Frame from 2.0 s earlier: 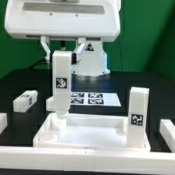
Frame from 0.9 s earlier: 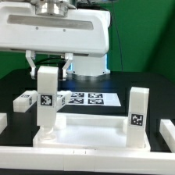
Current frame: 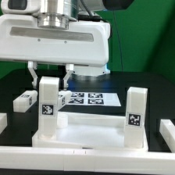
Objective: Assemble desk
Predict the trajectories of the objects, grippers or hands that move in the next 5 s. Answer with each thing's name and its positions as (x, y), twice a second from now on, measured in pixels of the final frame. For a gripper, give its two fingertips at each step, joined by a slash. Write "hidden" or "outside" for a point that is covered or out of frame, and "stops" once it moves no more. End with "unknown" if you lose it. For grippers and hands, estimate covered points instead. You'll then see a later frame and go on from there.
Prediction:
white desk leg: (49, 109) (47, 109) (46, 109) (46, 109) (46, 109) (46, 109) (45, 109) (45, 109) (45, 109) (50, 110) (55, 110)
white desk leg: (135, 118) (134, 116) (132, 115) (132, 115) (132, 115) (132, 115) (132, 115) (132, 115) (134, 115) (140, 117) (144, 117)
white desk top: (90, 133) (89, 133) (87, 132) (87, 132) (87, 132) (87, 132) (87, 132) (87, 132) (89, 132) (95, 133) (99, 133)
gripper: (41, 88)/(58, 89) (40, 90)/(56, 91) (30, 88)/(65, 92) (26, 77)/(63, 79) (29, 83)/(66, 84) (26, 90)/(64, 89) (27, 90)/(60, 89) (35, 90)/(52, 90) (37, 89)/(53, 91) (42, 89)/(53, 92) (52, 89)/(57, 94)

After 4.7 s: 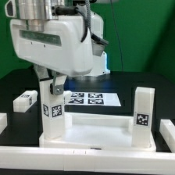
white desk leg: (53, 110) (56, 110) (59, 110) (61, 110) (61, 110) (59, 110) (55, 110) (57, 110) (61, 111) (70, 113) (77, 114)
white desk leg: (143, 118) (145, 117) (147, 117) (149, 117) (149, 117) (147, 117) (142, 118) (144, 118) (151, 118) (162, 119) (167, 118)
white desk top: (98, 133) (99, 133) (101, 133) (103, 133) (103, 133) (101, 133) (97, 134) (98, 134) (104, 134) (114, 135) (117, 135)
gripper: (46, 89)/(54, 93) (52, 89)/(58, 94) (46, 89)/(69, 97) (43, 92)/(77, 95) (40, 95)/(78, 96) (37, 98)/(74, 96) (48, 97)/(65, 97) (48, 97)/(65, 97) (49, 97)/(63, 99) (58, 97)/(67, 101) (68, 98)/(71, 102)

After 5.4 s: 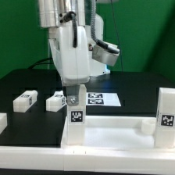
gripper: (68, 97)/(72, 103) (64, 97)/(85, 103) (55, 98)/(87, 101) (61, 100)/(98, 101) (58, 101)/(95, 100) (68, 101)/(85, 100) (67, 100)/(83, 101) (71, 99)/(81, 103) (74, 99)/(77, 103) (70, 98)/(82, 106) (65, 99)/(93, 105)

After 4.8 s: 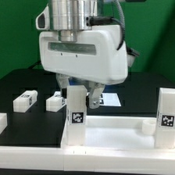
gripper: (68, 98)/(90, 106) (61, 100)/(94, 104) (58, 103)/(96, 103) (58, 103)/(94, 103) (68, 103)/(84, 103) (67, 102)/(82, 104) (70, 101)/(80, 104) (74, 101)/(78, 105) (66, 97)/(83, 105) (60, 98)/(90, 104) (58, 99)/(96, 101)

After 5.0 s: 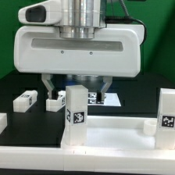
white desk leg: (76, 116) (76, 116) (77, 116) (75, 115) (74, 114) stops
white desk leg: (168, 119) (168, 119) (167, 119) (166, 119) (165, 119) stops
gripper: (58, 99)/(96, 101) (59, 101)/(96, 99) (69, 101)/(85, 100) (67, 100)/(84, 101) (65, 99)/(81, 101) (63, 98)/(78, 101) (74, 73)/(101, 77) (76, 73)/(103, 77) (90, 77)/(100, 83) (102, 80)/(103, 88) (109, 95)/(110, 106)

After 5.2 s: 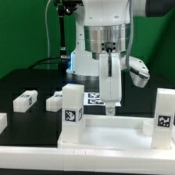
white desk leg: (73, 114) (73, 114) (73, 114) (74, 115) (72, 115) (73, 115) (75, 114) (87, 115) (105, 114) (124, 110) (135, 105)
white desk leg: (164, 119) (164, 119) (164, 119) (165, 119) (163, 118) (161, 114) (160, 111) (156, 105) (151, 98) (141, 91) (131, 87)
white desk top: (116, 135) (116, 135) (116, 135) (117, 136) (114, 135) (112, 133) (111, 131) (107, 127) (105, 125) (107, 123) (109, 122)
gripper: (109, 100)/(111, 113) (107, 105)/(108, 117) (103, 116)/(104, 131) (103, 121)/(103, 126) (103, 122)/(103, 124) (93, 116)/(93, 118) (92, 116)/(92, 118) (80, 115)/(82, 117) (77, 116)/(79, 117) stops

